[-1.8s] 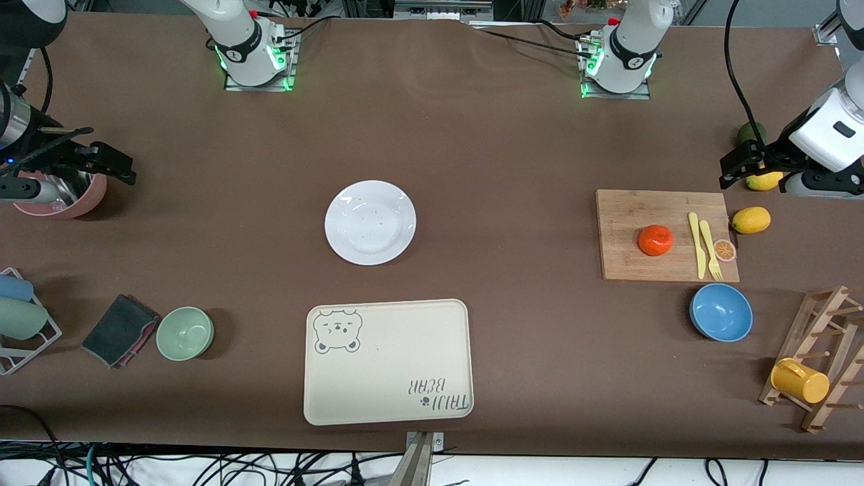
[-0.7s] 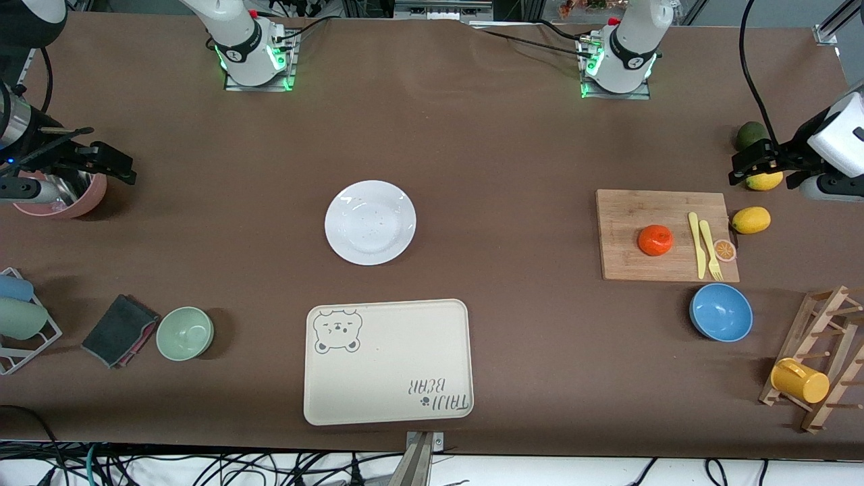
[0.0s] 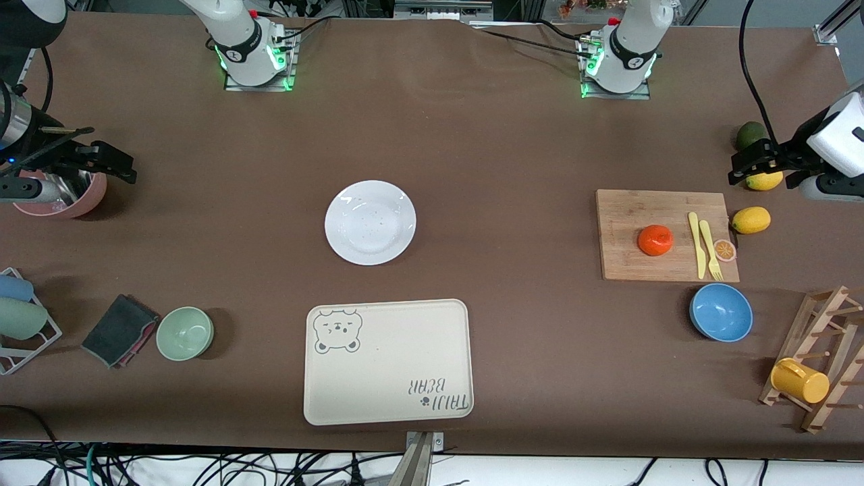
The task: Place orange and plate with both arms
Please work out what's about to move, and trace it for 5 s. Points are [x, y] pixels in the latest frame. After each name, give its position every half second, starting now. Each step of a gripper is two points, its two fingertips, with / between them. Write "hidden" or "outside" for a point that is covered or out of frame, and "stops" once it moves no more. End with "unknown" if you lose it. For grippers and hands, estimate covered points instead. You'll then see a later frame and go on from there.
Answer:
robot's left gripper: [732, 179]/[785, 183] [732, 179]/[785, 183] [732, 179]/[785, 183] [732, 179]/[785, 183] [732, 179]/[785, 183] [730, 178]/[782, 181] [708, 205]/[756, 208] [676, 238]/[719, 241] [650, 241]/[688, 245] [642, 240]/[676, 246] [641, 240]/[669, 245]

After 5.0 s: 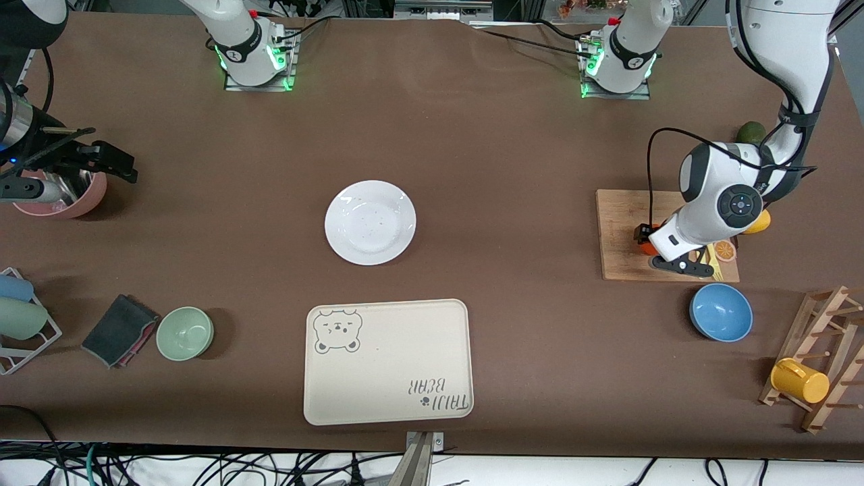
orange: [655, 240] hidden hidden hidden hidden [384, 216] stops
robot's left gripper: [641, 240]/[669, 245] [636, 232]/[667, 240] [565, 211]/[598, 214] [454, 195]/[485, 187] [388, 220]/[412, 205] [373, 222]/[393, 207] [379, 234]/[406, 215] [450, 223]/[487, 211] [602, 243]/[651, 246] [689, 226]/[742, 236] [700, 205]/[753, 214]
robot's right gripper: [80, 176]/[132, 178] [80, 176]/[132, 178] [80, 176]/[132, 178] [80, 176]/[132, 178] [81, 174]/[133, 176] [81, 174]/[133, 175] [81, 174]/[133, 175] [138, 191]/[185, 188] [239, 212]/[271, 211] [285, 226]/[310, 228] [302, 221]/[325, 220]

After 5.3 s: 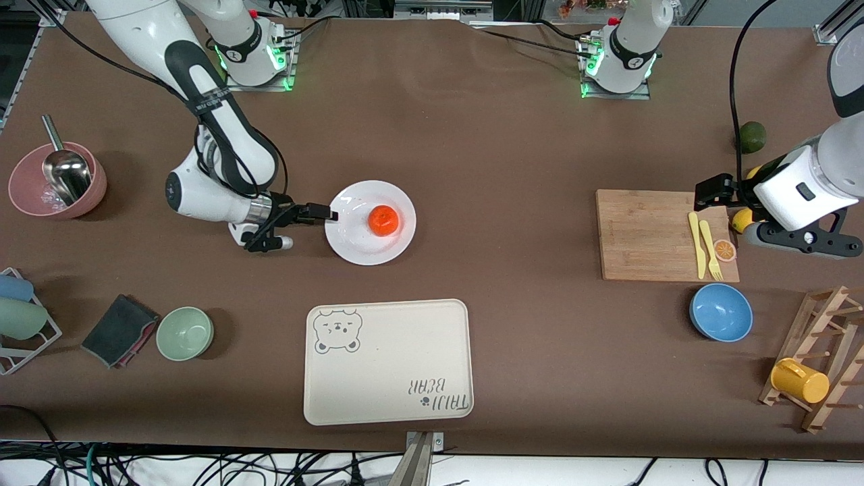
orange: [383, 220] [385, 220] [383, 228] [382, 247] [372, 271] [364, 307] [364, 348] [371, 363] stops
white plate: [370, 223] [371, 223] [369, 229] [366, 244] [354, 265] [347, 301] [347, 339] [355, 355] stops
robot's left gripper: [698, 205]/[751, 214] [696, 203]/[749, 213] [696, 201]/[749, 211] [695, 201]/[747, 211] [695, 201]/[747, 211] [698, 195]/[752, 204] [700, 179]/[753, 188] stops
robot's right gripper: [313, 220]/[335, 217] [328, 222]/[339, 219] [330, 224]/[332, 223] [323, 240]/[324, 240] [308, 251]/[309, 251] [299, 292]/[300, 292] [301, 328]/[302, 328] [315, 340]/[315, 340] [317, 342]/[320, 343] [300, 348]/[314, 347] [253, 320]/[276, 309]

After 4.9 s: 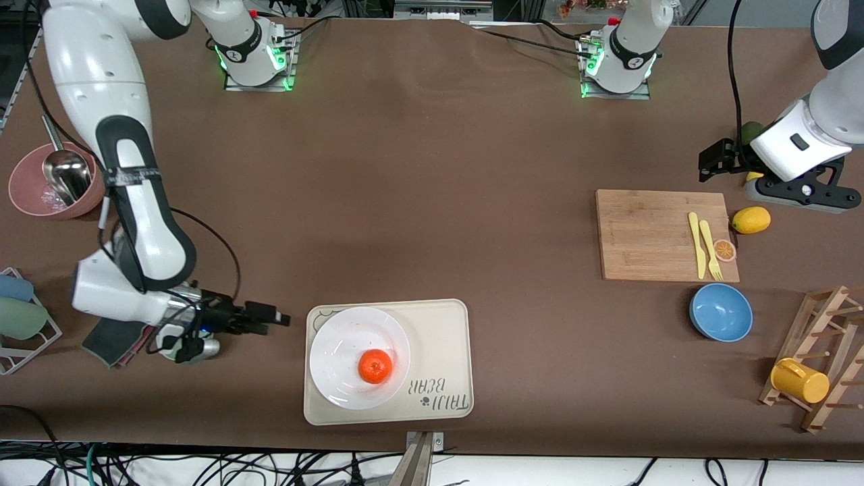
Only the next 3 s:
robot's right gripper: [267, 330]/[288, 321] [203, 283]/[232, 268] [159, 239]/[199, 225] [122, 190]/[171, 186] [84, 154]/[135, 153] [90, 165]/[140, 165] [87, 168]/[137, 169]

